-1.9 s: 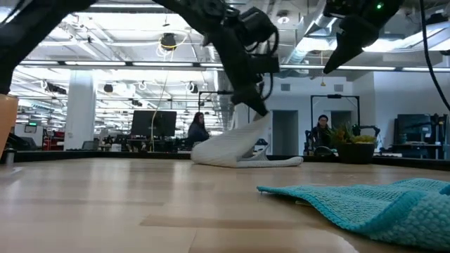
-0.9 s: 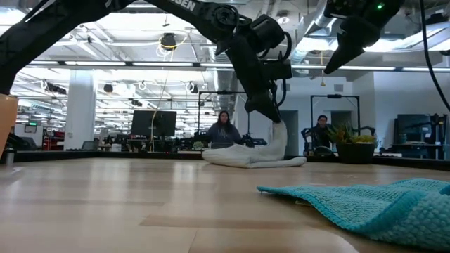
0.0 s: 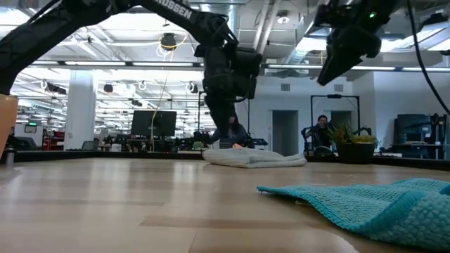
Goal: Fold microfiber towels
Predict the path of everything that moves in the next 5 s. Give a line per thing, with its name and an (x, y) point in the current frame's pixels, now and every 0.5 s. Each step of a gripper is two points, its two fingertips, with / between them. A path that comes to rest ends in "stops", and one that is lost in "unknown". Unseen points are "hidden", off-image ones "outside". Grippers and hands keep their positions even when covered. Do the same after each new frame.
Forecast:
white waffle towel: (252, 158) (252, 158) (252, 158) (252, 158) (252, 158) (252, 158) (247, 158) (225, 149) (189, 135) (150, 116) (88, 88)
robot's left gripper: (225, 137)/(224, 134) (199, 128)/(196, 124) (190, 127)/(188, 129) (211, 134)/(207, 139) (218, 152)/(214, 160) (220, 160)/(216, 167) (216, 168)/(216, 168) (200, 136)/(200, 136) (177, 98)/(177, 98) (138, 66)/(138, 66) (108, 23)/(108, 23)
robot's right gripper: (321, 84)/(319, 81) (314, 95)/(311, 91) (313, 89)/(311, 86) (310, 87)/(309, 85) (310, 87)/(309, 85) (310, 87)/(309, 85) (310, 87)/(309, 85) (310, 88)/(309, 85) (309, 90)/(309, 87) (308, 90)/(308, 87) (306, 88)/(308, 87)

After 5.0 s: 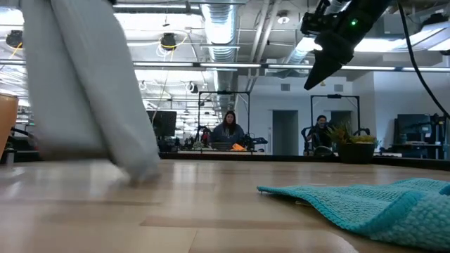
white waffle towel: (88, 88) (63, 84) (39, 91) (25, 128) (19, 109) (12, 91) (10, 83) stops
robot's left gripper: (108, 23)/(108, 23) outside outside outside outside outside outside outside outside outside outside
robot's right gripper: (306, 88)/(308, 87) (305, 88)/(308, 87) (306, 88)/(308, 87) (305, 88)/(308, 87) (305, 88)/(307, 87) (304, 86)/(305, 86) (294, 54)/(288, 62) (292, 47)/(285, 55) (308, 15)/(293, 31) outside/(310, 15) outside/(361, 18)

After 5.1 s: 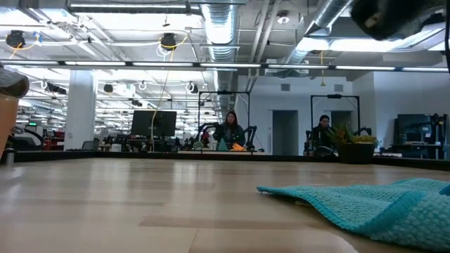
teal microfiber towel: (390, 208) (390, 208) (389, 208) (385, 207) (365, 196) (328, 176) (314, 169) stops
robot's left gripper: outside outside outside outside outside outside outside outside outside (195, 52)/(189, 47) (228, 82)/(224, 82)
robot's right gripper: outside/(380, 28) outside outside outside (414, 186)/(412, 185) (303, 159)/(303, 159) (290, 158)/(292, 157) (288, 159)/(290, 157) (295, 130)/(298, 127) (323, 41)/(320, 50) (358, 5)/(344, 22)

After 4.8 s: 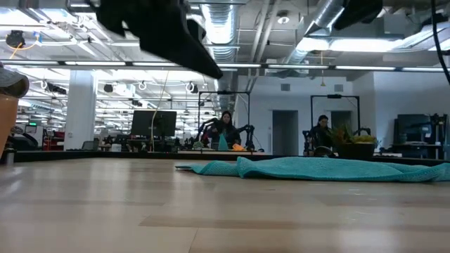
teal microfiber towel: (314, 169) (314, 169) (314, 169) (309, 167) (292, 153) (279, 141) (274, 135) (268, 129) (260, 125) (250, 126) (239, 129)
robot's left gripper: (221, 75)/(216, 74) (250, 124)/(246, 131) (253, 165)/(250, 176) (244, 169)/(242, 174) (218, 122)/(218, 122) (222, 91)/(222, 91) (221, 70)/(221, 70) (200, 55)/(200, 55) (190, 44)/(190, 44) (179, 46)/(179, 46) (161, 53)/(161, 53)
robot's right gripper: (345, 15)/(335, 29) (360, 2)/(345, 20) (360, 2)/(345, 20) (362, 6)/(348, 23) (381, 49)/(362, 58) (342, 98)/(326, 98) (337, 139)/(322, 136) (370, 163)/(354, 155) (394, 183)/(375, 171) (414, 164)/(393, 154) (388, 150)/(387, 149)

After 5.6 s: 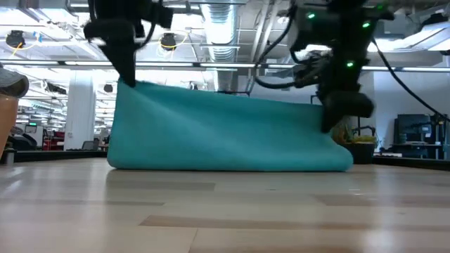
teal microfiber towel: (225, 132) (222, 141) (219, 156) (218, 160) (219, 161) (219, 162) (220, 162) (228, 160) (240, 155) (253, 150) (266, 148)
robot's left gripper: (132, 86)/(132, 86) (131, 114)/(131, 114) (133, 121)/(134, 123) (133, 123)/(131, 127) (135, 131)/(128, 135) (131, 160)/(123, 169) (130, 163)/(128, 167) (151, 144)/(151, 144) (215, 119)/(215, 119) (249, 106)/(249, 106) (269, 95)/(269, 95)
robot's right gripper: (325, 130)/(325, 130) (308, 132)/(308, 131) (308, 133)/(308, 130) (307, 129)/(308, 122) (302, 106)/(302, 102) (304, 87)/(302, 85) (305, 88)/(304, 86) (324, 74)/(323, 73) (332, 58)/(331, 59) (336, 60)/(335, 61) (339, 61)/(338, 62)

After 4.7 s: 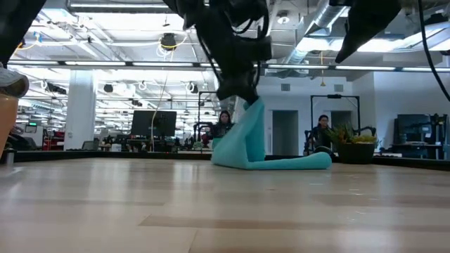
teal microfiber towel: (258, 148) (271, 148) (274, 150) (276, 152) (278, 153) (282, 157) (282, 157) (282, 157) (284, 157) (281, 156) (261, 151)
robot's left gripper: (257, 104)/(257, 104) (276, 104)/(276, 104) (282, 109)/(282, 109) (283, 114)/(283, 120) (279, 105)/(278, 113) (232, 134)/(232, 135) (238, 158)/(232, 164) (249, 155)/(244, 161) (247, 164)/(243, 169) (242, 176)/(241, 176) (234, 141)/(234, 141)

